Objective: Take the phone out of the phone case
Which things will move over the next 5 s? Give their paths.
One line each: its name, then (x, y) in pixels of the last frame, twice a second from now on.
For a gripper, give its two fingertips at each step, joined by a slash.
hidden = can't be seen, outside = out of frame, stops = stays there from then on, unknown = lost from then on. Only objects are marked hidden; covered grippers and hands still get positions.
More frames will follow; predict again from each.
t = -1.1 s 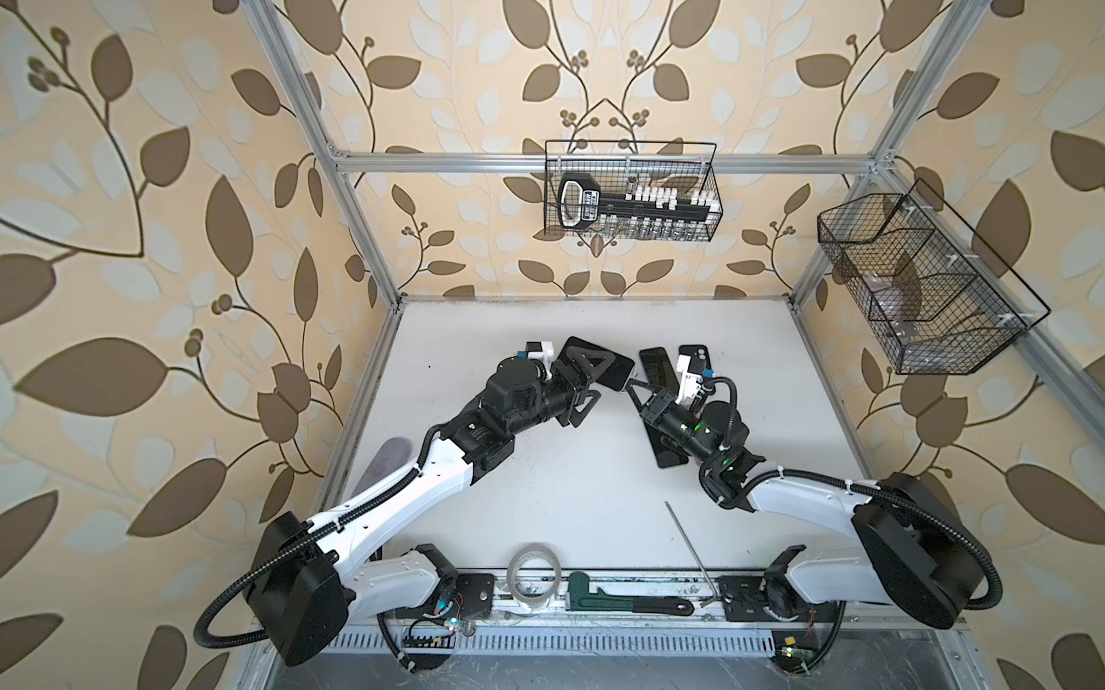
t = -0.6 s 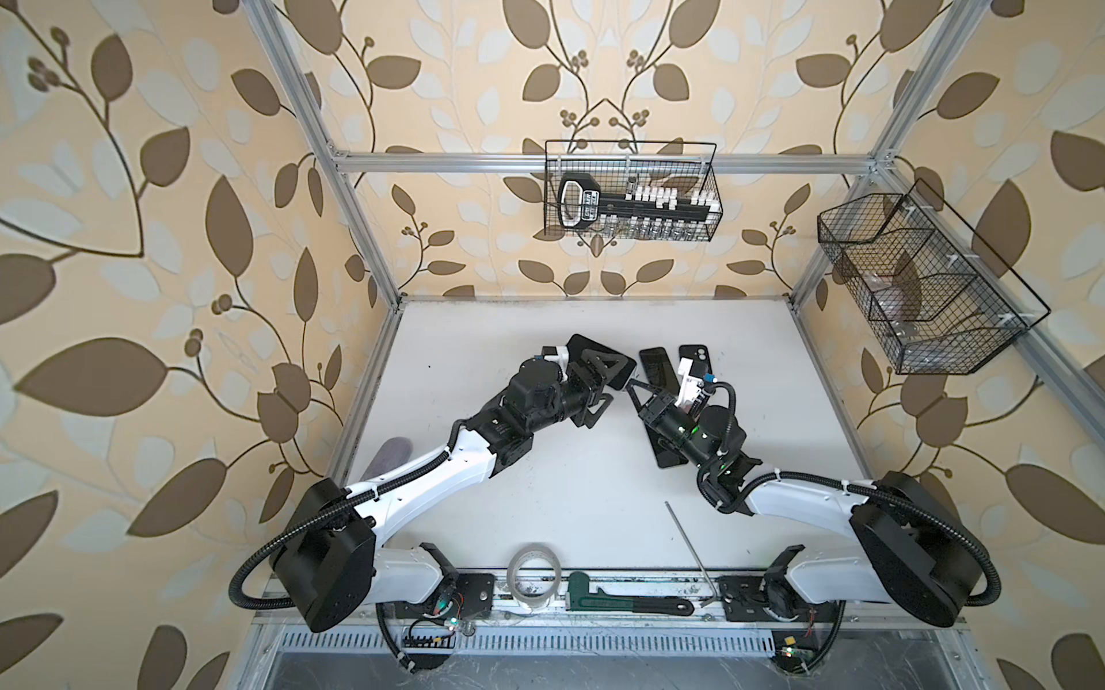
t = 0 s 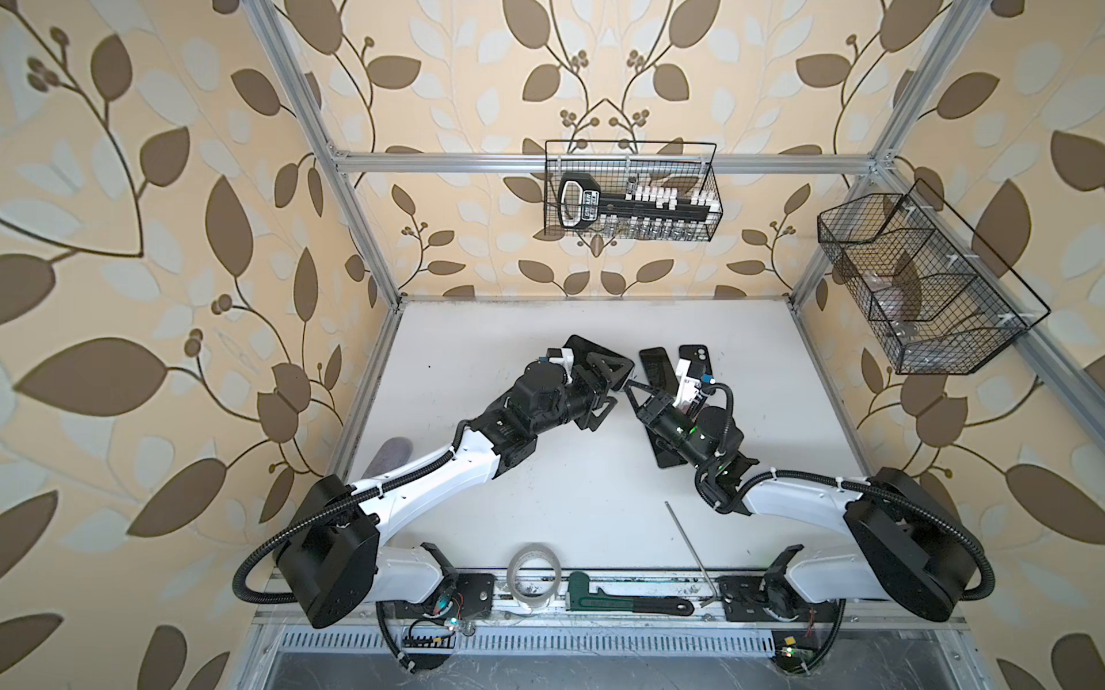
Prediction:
black smartphone: (597, 362) (597, 363) (597, 365) (597, 368) (592, 365) (581, 371) (580, 371) (595, 365) (603, 351) (594, 302) (568, 310)
light blue phone case: hidden hidden hidden hidden hidden hidden (583, 385) (598, 387) (611, 390) stops
left gripper: (630, 364)/(615, 400) (630, 365)/(616, 398) (629, 367)/(615, 396) (623, 374)/(608, 395) (605, 382)/(600, 394) (594, 387)/(589, 399) (589, 386)/(586, 399) (600, 378)/(595, 392) (602, 362)/(597, 376) (592, 321)/(591, 335) (568, 329)/(565, 343)
right gripper: (628, 383)/(625, 390) (627, 384)/(624, 392) (624, 386)/(622, 394) (621, 391)/(617, 397) (614, 394)/(611, 401) (604, 399)/(600, 406) (601, 402)/(597, 408) (603, 407)/(600, 414) (620, 407)/(614, 414) (647, 411)/(632, 417) (637, 404)/(625, 409)

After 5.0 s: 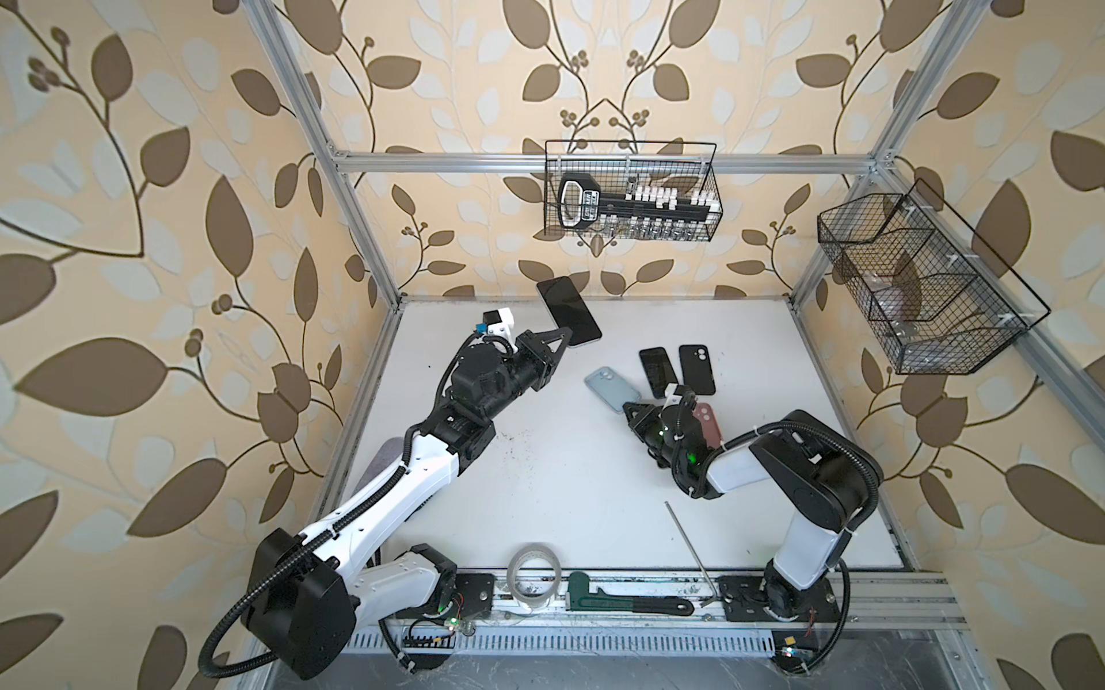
black smartphone: (568, 310) (547, 336) (558, 373) (568, 411) (575, 421) stops
left gripper: (568, 329)/(565, 343) (542, 354)/(539, 367) (551, 388)/(549, 402) (559, 423)/(559, 436) (570, 431)/(568, 445) (575, 430)/(572, 445) (554, 388)/(566, 411) (459, 391)/(486, 389) (444, 391)/(476, 390) (451, 404)/(479, 404) (454, 403)/(481, 403)
right gripper: (637, 404)/(625, 409) (628, 405)/(616, 412) (659, 396)/(647, 407) (689, 386)/(679, 402) (699, 395)/(691, 407) (701, 398)/(691, 405) (710, 393)/(701, 405) (727, 387)/(722, 412) (718, 398)/(716, 423) stops

